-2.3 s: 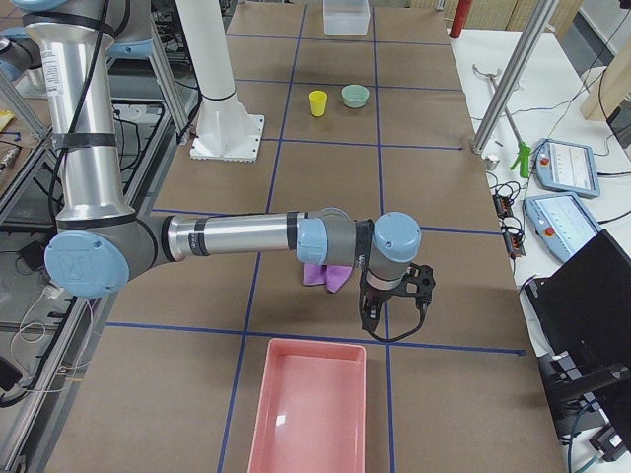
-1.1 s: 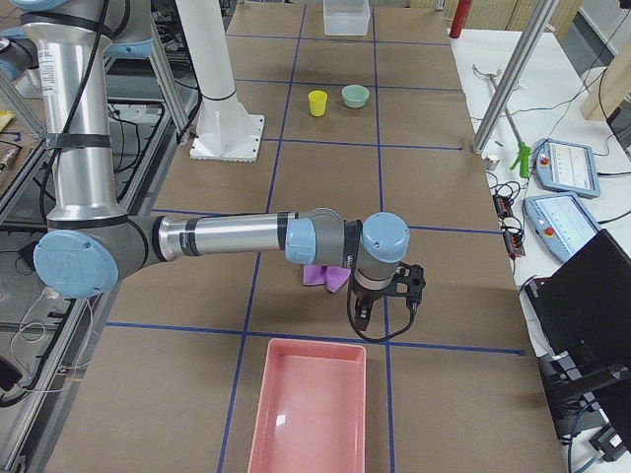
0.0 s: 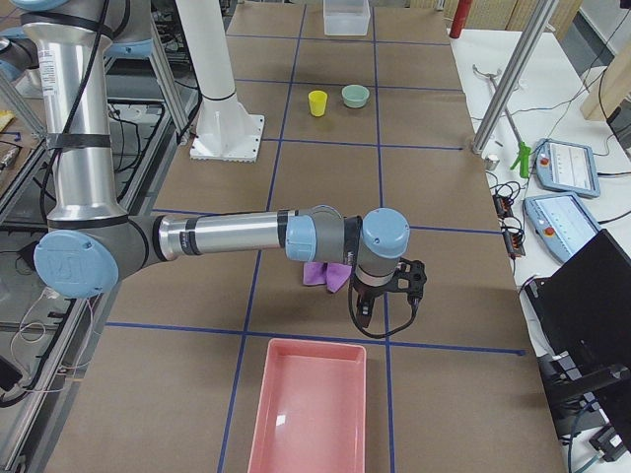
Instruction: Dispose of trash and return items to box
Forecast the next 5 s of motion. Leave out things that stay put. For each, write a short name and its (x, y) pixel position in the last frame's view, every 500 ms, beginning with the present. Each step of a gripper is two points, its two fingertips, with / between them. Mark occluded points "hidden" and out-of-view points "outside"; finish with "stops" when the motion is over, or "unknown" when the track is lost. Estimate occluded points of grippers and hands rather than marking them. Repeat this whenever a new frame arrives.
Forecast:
mint green bowl: (355, 96) (355, 96) (355, 96) (355, 96) (355, 94) (358, 83) (360, 72) (362, 65) hidden hidden (349, 1)
robot's left gripper: outside outside/(363, 6) (354, 31)/(357, 39) (353, 66)/(358, 74) (353, 88)/(359, 96) (350, 96)/(354, 101) (351, 86)/(351, 86) (364, 44)/(364, 45) (368, 2)/(368, 2) outside (348, 1)/(348, 1)
robot's right gripper: (366, 286)/(361, 320) (369, 280)/(366, 314) (367, 285)/(364, 319) (367, 285)/(364, 319) (368, 280)/(365, 314) (368, 276)/(365, 310) (367, 271)/(364, 305) (367, 261)/(365, 294) (366, 243)/(364, 275) (362, 231)/(360, 261) (357, 229)/(356, 259)

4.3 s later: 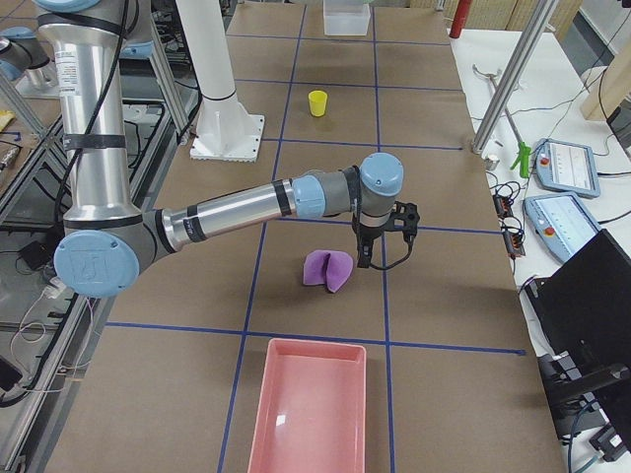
purple cloth: (327, 270) (327, 270) (327, 270) (327, 270) (327, 270) (327, 270) (327, 270) (328, 272) (339, 267) (352, 262) (359, 283)
mint green bowl: hidden hidden (349, 3) (348, 9) (347, 15) stops
robot's left gripper: outside outside (346, 3)/(346, 3) (345, 10)/(345, 10) (347, 8)/(349, 12) (353, 2)/(355, 7) outside outside outside (365, 21)/(371, 26) (349, 49)/(355, 55)
robot's right gripper: (364, 235)/(362, 266) (359, 230)/(358, 259) (354, 230)/(353, 259) (353, 230)/(352, 259) (350, 231)/(350, 259) (339, 233)/(340, 259) (333, 250)/(335, 276) (333, 263)/(335, 279) (337, 249)/(337, 250) (352, 244)/(352, 245) (359, 268)/(359, 270)

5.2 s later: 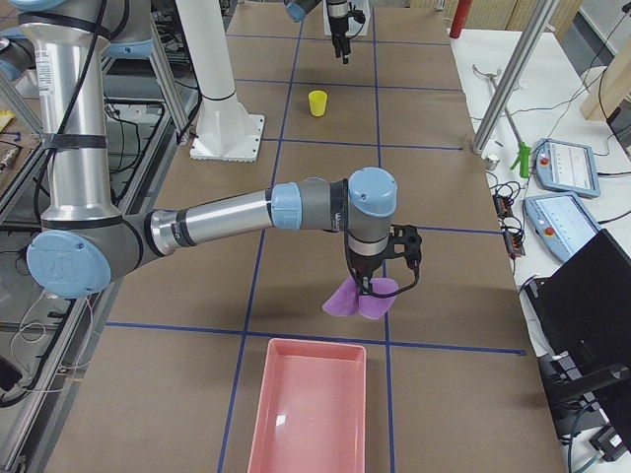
purple cloth: (361, 299) (354, 318) (346, 337) (336, 358) (324, 380) (323, 399) (323, 417) (323, 433) stops
yellow cup: (317, 103) (317, 103) (317, 103) (317, 96) (317, 81) hidden hidden hidden hidden hidden hidden
robot's left gripper: (342, 61)/(349, 67) (324, 86)/(330, 93) (314, 96)/(318, 104) (316, 105)/(317, 107) (315, 88)/(315, 89) (328, 56)/(328, 56) (350, 11)/(350, 11) outside outside outside outside
robot's right gripper: (361, 283)/(361, 284) (358, 310)/(359, 312) (349, 326)/(349, 328) (339, 339)/(339, 341) (328, 363)/(328, 365) (321, 410)/(321, 413) (320, 407)/(322, 429) (342, 347)/(349, 387) (361, 262)/(364, 296) (355, 216)/(353, 246) (348, 199)/(346, 226)

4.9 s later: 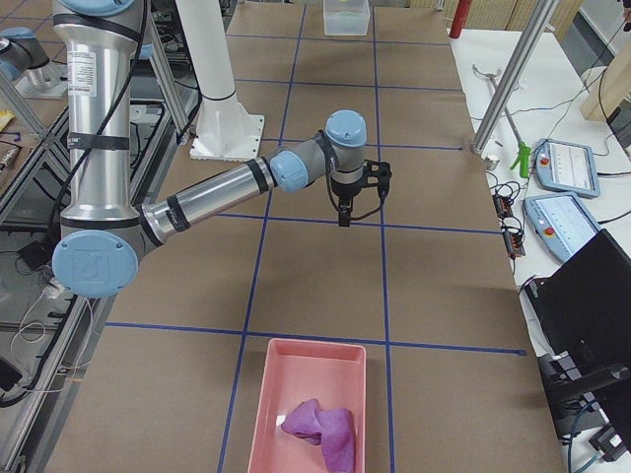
robot's left gripper: outside outside (339, 1)/(339, 2) outside/(344, 1) outside outside outside outside outside stops
robot's right gripper: (349, 200)/(346, 228) (347, 194)/(345, 221) (346, 192)/(344, 219) (346, 192)/(344, 218) (344, 195)/(343, 221) (344, 214)/(341, 240) (352, 261)/(349, 292) (343, 289)/(336, 322) stops

